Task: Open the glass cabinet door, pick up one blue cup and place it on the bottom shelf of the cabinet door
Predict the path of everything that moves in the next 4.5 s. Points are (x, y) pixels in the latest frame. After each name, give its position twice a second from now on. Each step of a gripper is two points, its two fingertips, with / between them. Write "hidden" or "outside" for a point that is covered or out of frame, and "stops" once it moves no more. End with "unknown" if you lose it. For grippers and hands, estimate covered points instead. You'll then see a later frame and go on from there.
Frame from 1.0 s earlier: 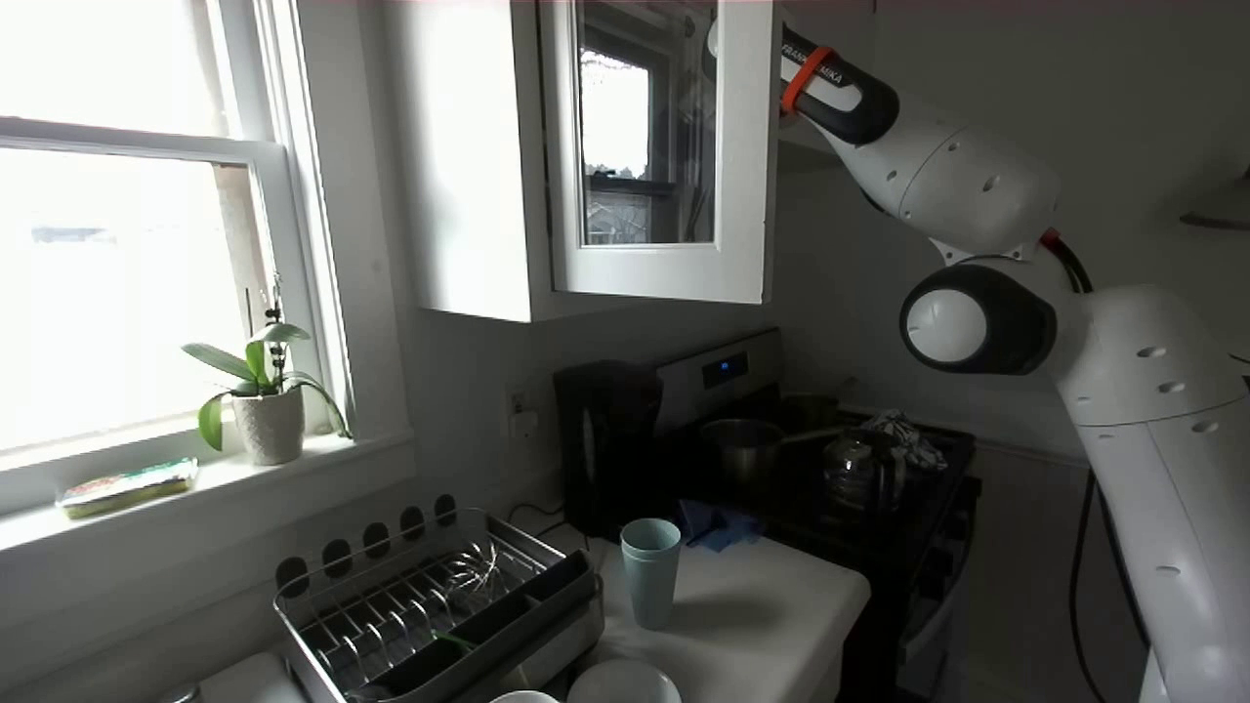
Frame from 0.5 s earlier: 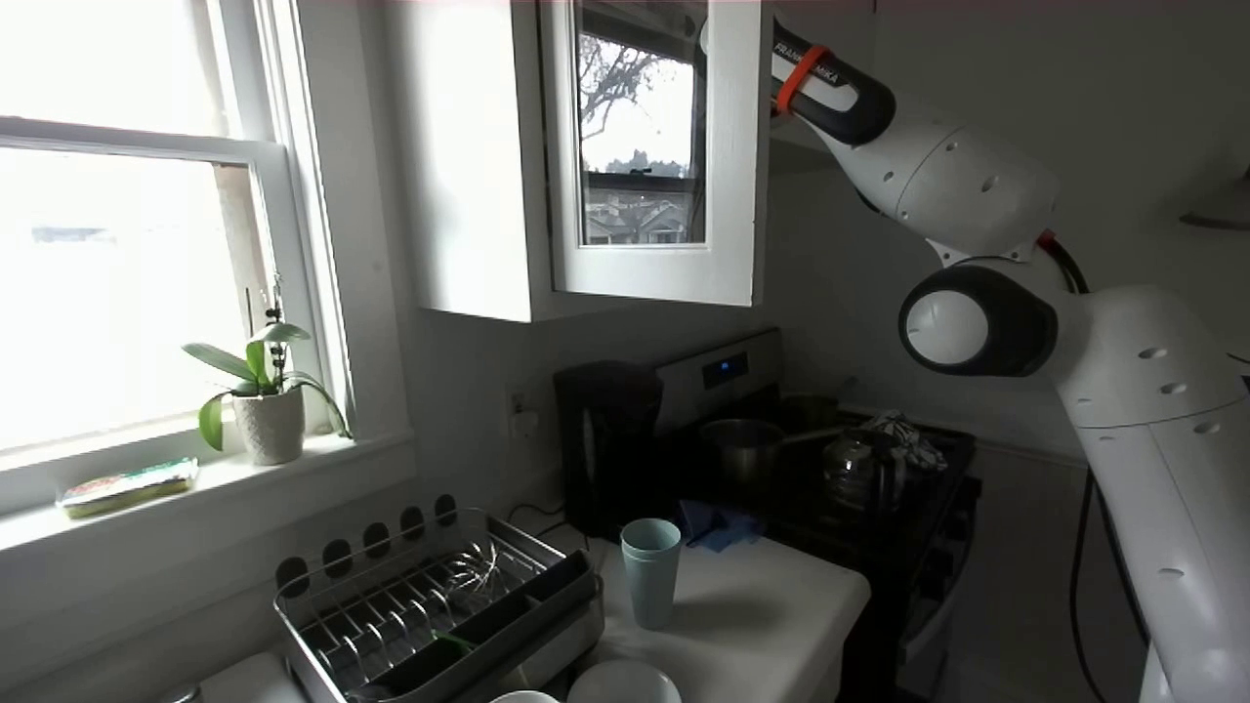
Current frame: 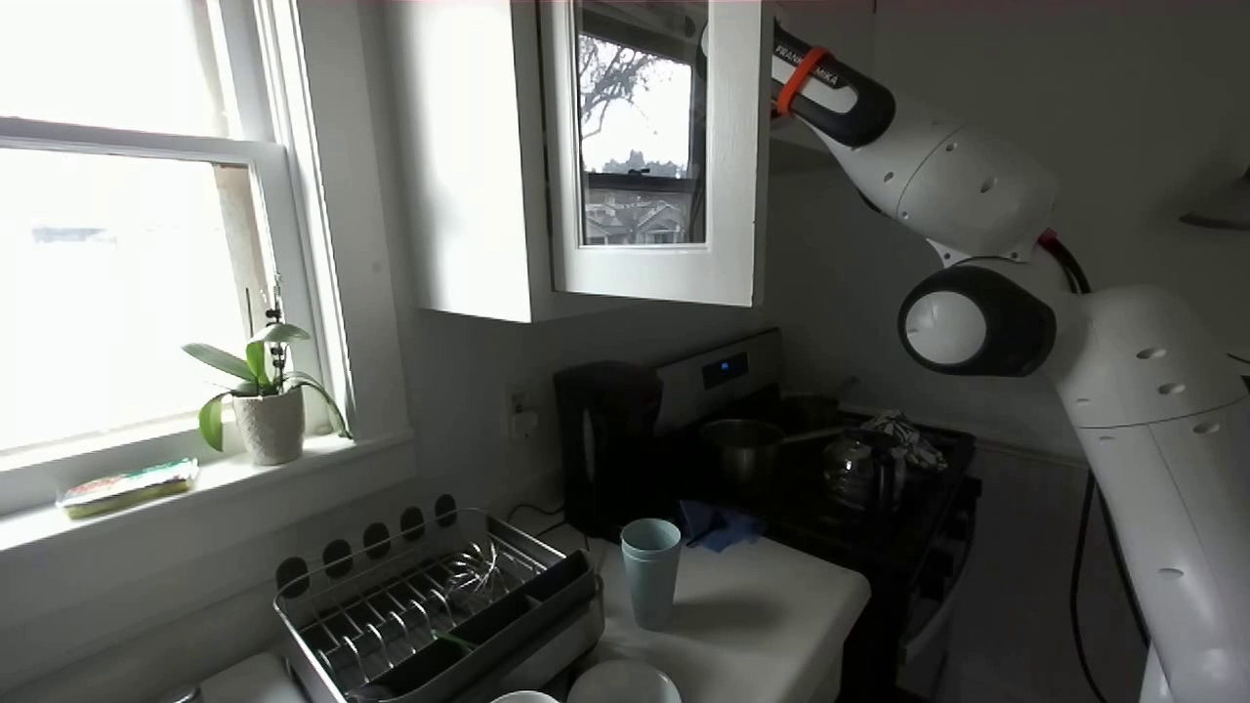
gripper: (618, 215)/(604, 209) (620, 210)/(604, 204) (613, 208)/(611, 208) (614, 204)/(613, 204) (625, 204)/(613, 201) (650, 189)/(624, 181) (682, 178)/(656, 167) (710, 146)/(688, 131) (737, 135)/(721, 114) (776, 152)/(770, 130)

